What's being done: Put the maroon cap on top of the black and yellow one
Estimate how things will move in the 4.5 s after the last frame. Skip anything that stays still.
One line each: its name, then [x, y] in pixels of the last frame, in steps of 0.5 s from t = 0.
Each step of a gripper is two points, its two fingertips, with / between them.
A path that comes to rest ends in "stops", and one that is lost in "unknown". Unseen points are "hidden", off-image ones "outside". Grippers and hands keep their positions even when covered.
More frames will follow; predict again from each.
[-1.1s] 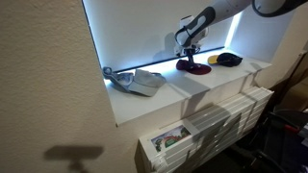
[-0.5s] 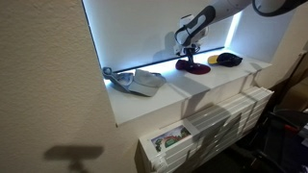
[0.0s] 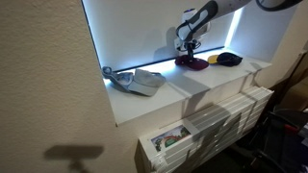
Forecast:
maroon cap: [192, 62] [192, 57] [205, 53] [222, 52] [237, 54] [241, 57] stops
gripper: [191, 64]/[191, 63] [188, 59]/[189, 58] [198, 52]/[199, 51] [223, 46]/[224, 45] [233, 48]/[234, 48] [237, 54]/[240, 52] [235, 54]/[240, 51] [234, 36]/[245, 29] [219, 25]/[228, 17] [214, 13]/[220, 6]

